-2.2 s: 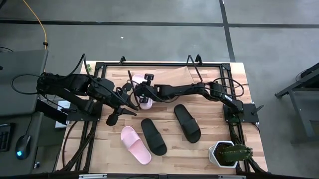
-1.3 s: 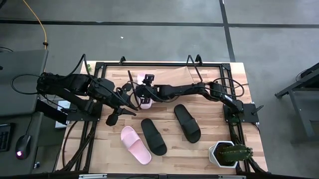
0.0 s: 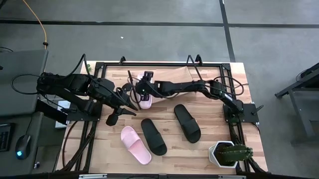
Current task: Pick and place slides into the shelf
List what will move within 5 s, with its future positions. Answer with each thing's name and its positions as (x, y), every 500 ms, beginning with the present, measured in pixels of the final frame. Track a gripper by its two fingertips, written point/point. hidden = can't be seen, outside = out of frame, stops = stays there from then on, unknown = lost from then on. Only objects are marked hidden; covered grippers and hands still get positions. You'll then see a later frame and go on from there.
robot's left gripper: (137, 111)/(136, 114) (137, 111)/(136, 114) (137, 111)/(136, 114) (137, 109)/(136, 113) (136, 107)/(135, 110) (135, 108)/(134, 111) (130, 111)/(129, 114) (127, 114)/(126, 117) (124, 117)/(124, 120) (125, 128)/(124, 130) (125, 136)/(125, 138)
robot's right gripper: (140, 86)/(141, 79) (136, 88)/(137, 81) (141, 90)/(142, 83) (143, 91)/(144, 84) (148, 92)/(149, 84) (155, 93)/(156, 85) (162, 87)/(163, 79) (166, 92)/(167, 83) (169, 99)/(170, 90) (170, 109)/(170, 101) (169, 111)/(170, 103)

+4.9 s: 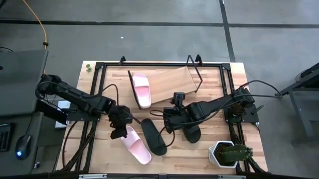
robot's left gripper: (126, 135)/(125, 137) (125, 137)/(125, 139) (128, 134)/(128, 140) (128, 133)/(128, 140) (131, 137)/(131, 143) (132, 139)/(131, 145) (131, 142)/(131, 142) (130, 143)/(130, 144) (129, 143)/(129, 143) (128, 141)/(128, 141) (128, 141)/(128, 141)
robot's right gripper: (169, 111)/(170, 102) (167, 113)/(168, 104) (167, 117)/(168, 108) (167, 119)/(167, 110) (165, 119)/(166, 110) (165, 119)/(166, 110) (165, 119)/(166, 110) (165, 119)/(166, 110) (165, 121)/(166, 112) (161, 128)/(161, 120) (149, 138)/(148, 131)

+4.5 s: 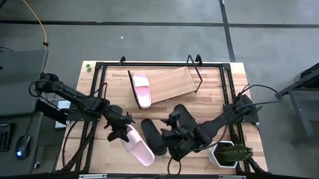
pink slide sandal: (137, 145) (137, 145) (138, 145) (139, 145) (141, 145) (143, 147) (145, 148) (148, 147) (150, 144) (153, 142) (156, 131)
robot's left gripper: (128, 141)/(128, 141) (128, 141)/(128, 141) (129, 141)/(129, 141) (132, 140)/(131, 140) (135, 139)/(134, 139) (137, 143)/(137, 143) (138, 143)/(138, 144) (139, 142)/(138, 143) (140, 140)/(137, 145) (142, 124)/(140, 129) (142, 120)/(140, 125)
robot's right gripper: (161, 128)/(161, 120) (149, 138)/(148, 131) (145, 141)/(144, 134) (143, 144)/(141, 137) (142, 144)/(141, 137) (142, 141)/(140, 134) (140, 139)/(140, 136) (140, 137)/(140, 137) (141, 136)/(141, 136) (146, 134)/(146, 133) (151, 120)/(151, 120)

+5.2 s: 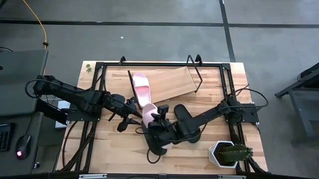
pink slide sandal: (158, 126) (162, 113) (165, 100) (171, 87) (186, 82) (195, 86) (186, 87) (178, 85) (169, 84) (165, 86) (163, 85)
robot's left gripper: (142, 119)/(140, 125) (143, 116)/(141, 122) (140, 113)/(138, 119) (140, 112)/(139, 118) (140, 112)/(139, 118) (141, 110)/(139, 116) stops
robot's right gripper: (152, 114)/(152, 114) (153, 105)/(153, 105) (159, 86)/(159, 85) (163, 73)/(163, 73) (182, 67)/(182, 67) (194, 74)/(194, 74) (183, 73)/(183, 73) (176, 72)/(176, 72) (166, 73)/(166, 73) (163, 75)/(163, 75) (163, 75)/(163, 75)

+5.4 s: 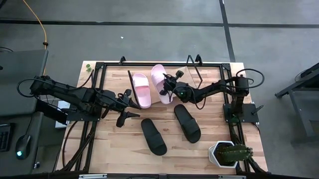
pink slide sandal: (142, 91) (142, 91) (142, 91) (141, 90) (140, 91) (139, 91) (137, 93) (136, 94) (134, 93) stops
pink slide sandal: (161, 84) (161, 83) (157, 84) (156, 84) (156, 85) (155, 86) (153, 87) (151, 89) (149, 89) stops
wooden shelf with black frame: (165, 85) (165, 85) (165, 85) (164, 85) (163, 85) (162, 85) (161, 86) (159, 87) (157, 86) stops
robot's right gripper: (163, 74)/(163, 74) (163, 73)/(163, 73) (158, 74)/(158, 74) (156, 74)/(156, 74) (158, 75)/(158, 75) (155, 76)/(155, 76) (152, 78)/(152, 78) (152, 79)/(152, 79) (151, 79)/(151, 79) (148, 83)/(150, 81) (148, 86)/(151, 81)

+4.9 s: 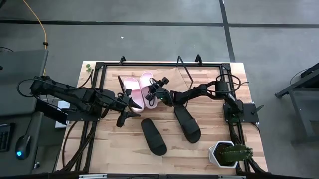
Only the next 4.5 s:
robot's left gripper: (141, 109)/(140, 115) (141, 109)/(140, 115) (141, 109)/(140, 115) (141, 109)/(140, 115) (140, 110)/(139, 116) (142, 115)/(142, 120) (143, 127)/(142, 132) (145, 129)/(145, 134) (148, 132)/(148, 137) (149, 135)/(149, 140)
robot's right gripper: (148, 85)/(152, 80) (145, 88)/(148, 83) (145, 90)/(148, 85) (145, 94)/(148, 88) (148, 99)/(152, 93) (153, 100)/(157, 95) (159, 105)/(163, 100) (167, 107)/(171, 102) (168, 109)/(172, 104) (167, 110)/(171, 104)

